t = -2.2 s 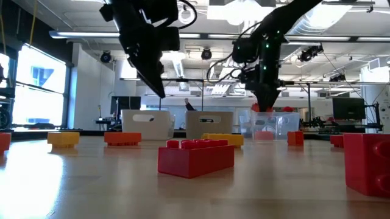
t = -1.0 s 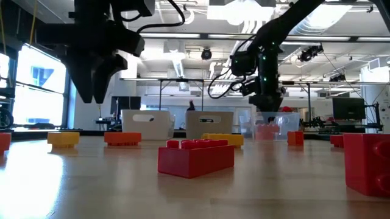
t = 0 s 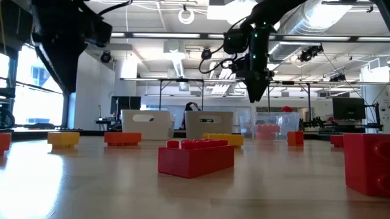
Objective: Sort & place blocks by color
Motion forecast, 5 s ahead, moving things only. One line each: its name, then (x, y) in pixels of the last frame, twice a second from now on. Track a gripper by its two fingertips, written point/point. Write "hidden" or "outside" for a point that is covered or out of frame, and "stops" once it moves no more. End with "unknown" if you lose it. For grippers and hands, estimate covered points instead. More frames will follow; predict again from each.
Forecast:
yellow block: (63, 139) (63, 139) (63, 139) (64, 139) (64, 139) (73, 133) (112, 105) (152, 77) (175, 70) (188, 77) (198, 94)
robot's left gripper: (68, 94)/(71, 93) (64, 104)/(74, 103) (61, 119)/(73, 121) (58, 127)/(72, 131) (52, 139)/(64, 146) (70, 135)/(73, 139) (107, 102)/(111, 102) (158, 73)/(162, 71) (180, 63)/(184, 60) (191, 76)/(195, 73) (200, 98)/(204, 96)
robot's right gripper: (252, 103)/(257, 101) (242, 90)/(247, 89) (242, 88)/(246, 88) (242, 88)/(246, 88) (242, 88)/(246, 88) (249, 85)/(253, 85) (256, 80)/(258, 79) (257, 73)/(260, 72) (254, 62)/(259, 62) (249, 61)/(254, 61) (256, 60)/(260, 62)

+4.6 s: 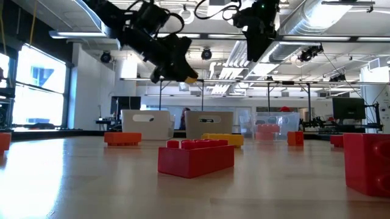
yellow block: (190, 78) (200, 99) (199, 103) hidden hidden hidden hidden hidden hidden hidden hidden
orange block: (296, 138) (296, 138) (296, 138) (296, 138) (296, 138) (296, 138) (296, 138) (296, 138) (294, 138) (277, 123) (257, 93)
robot's left gripper: (192, 81)/(196, 78) (201, 101)/(205, 99) (199, 105)/(206, 103) (197, 105)/(204, 102) (192, 93)/(198, 90) (180, 74)/(185, 69) (160, 51)/(163, 43) (154, 48)/(157, 39) (155, 48)/(157, 39) (152, 50)/(154, 42) (134, 58)/(133, 51)
robot's right gripper: (249, 61)/(254, 62) (260, 60)/(264, 62) (284, 74)/(285, 75) (302, 99)/(297, 98) (303, 112)/(293, 111) (302, 126)/(291, 123) (297, 130)/(286, 127) (302, 141)/(290, 137) (297, 143)/(294, 141) (281, 131)/(278, 130) (258, 99)/(256, 97)

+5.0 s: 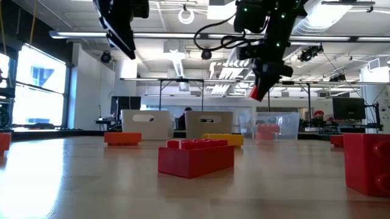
orange block: (257, 93) (256, 92) (262, 98) (265, 105) (265, 115) (265, 123) (266, 132) stops
robot's left gripper: (134, 58)/(133, 51) (119, 59)/(112, 50) (103, 50)/(93, 36) (53, 37)/(35, 16) outside outside outside outside outside outside outside
robot's right gripper: (258, 99)/(256, 97) (256, 97)/(257, 95) (262, 102)/(264, 102) (264, 112)/(267, 112) (265, 116)/(268, 115) (261, 111)/(267, 109) (242, 90)/(249, 92) (237, 85)/(243, 86) (242, 86)/(248, 88) (244, 80)/(248, 82) (262, 76)/(260, 79)

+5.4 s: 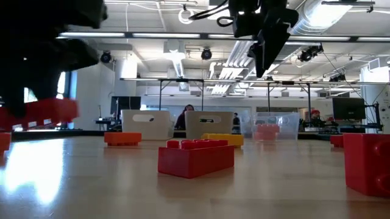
red block: (35, 114) (133, 71) (140, 80) (151, 87) (148, 102) (149, 103) hidden hidden hidden hidden hidden
yellow block: (225, 141) (225, 141) (225, 141) (225, 141) (225, 141) (225, 141) (225, 141) (225, 141) (223, 140) (217, 133) (200, 109)
robot's left gripper: (48, 116)/(30, 116) (135, 71)/(132, 73) (139, 78)/(140, 80) (148, 87)/(151, 88) (146, 102)/(150, 103) (147, 104)/(152, 104) (147, 101)/(154, 101) (149, 70)/(155, 66) (131, 64)/(135, 58) (119, 78)/(122, 74) (106, 92)/(109, 90)
robot's right gripper: (266, 70)/(260, 77) (259, 84)/(251, 89) (246, 95)/(238, 99) (235, 102)/(228, 102) (231, 113)/(226, 112) (231, 119)/(226, 118) (231, 121)/(226, 120) (222, 139)/(219, 136) (219, 145)/(217, 143) (211, 138)/(211, 137) (188, 106)/(189, 107)

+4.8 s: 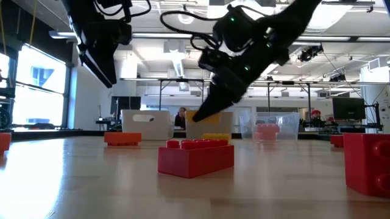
yellow block: (203, 117) (197, 97) (209, 98) hidden hidden hidden hidden hidden hidden hidden hidden
orange block: (122, 139) (122, 139) (122, 139) (122, 139) (122, 139) (122, 139) (122, 139) (122, 139) (126, 136) (145, 121) (163, 106)
robot's left gripper: (111, 87)/(114, 84) (106, 97)/(109, 95) (115, 96)/(117, 93) (125, 92)/(127, 88) (127, 91)/(129, 87) (124, 92)/(132, 85) (120, 110)/(128, 105) (118, 130)/(127, 127) (113, 144)/(120, 145) (127, 141)/(129, 139) (157, 119)/(158, 111)
robot's right gripper: (195, 119)/(196, 120) (191, 100)/(194, 100) (202, 95)/(205, 96) (208, 109)/(212, 110) (206, 109)/(213, 110) (208, 94)/(214, 97) (211, 80)/(216, 84) (213, 82)/(217, 85) (214, 82)/(218, 86) (213, 73)/(212, 79) (219, 61)/(208, 66)

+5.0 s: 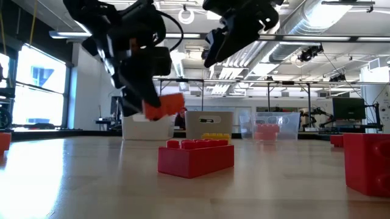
orange block: (268, 129) (268, 129) (268, 129) (268, 129) (268, 129) (268, 129) (268, 129) (268, 129) (270, 130) (278, 134) (278, 134)
orange block: (163, 106) (194, 64) (202, 49) (203, 53) (229, 73) (249, 84) (259, 97) (261, 108) (264, 120) (269, 134) (269, 134)
robot's left gripper: (157, 119)/(158, 111) (193, 78)/(193, 66) (204, 61)/(202, 48) (207, 69)/(206, 52) (200, 86)/(201, 70) (196, 91)/(198, 76) (192, 100)/(196, 89) (191, 102)/(195, 91) (189, 104)/(193, 94) (187, 107)/(191, 96) (187, 107)/(191, 96)
robot's right gripper: (219, 61)/(208, 66) (216, 53)/(202, 55) (211, 53)/(203, 54) (212, 60)/(209, 61) (235, 80)/(233, 79) (253, 88)/(254, 86) (263, 101)/(265, 99) (264, 104)/(266, 104) (262, 103)/(266, 103) (267, 102)/(271, 103) (287, 99)/(288, 99)

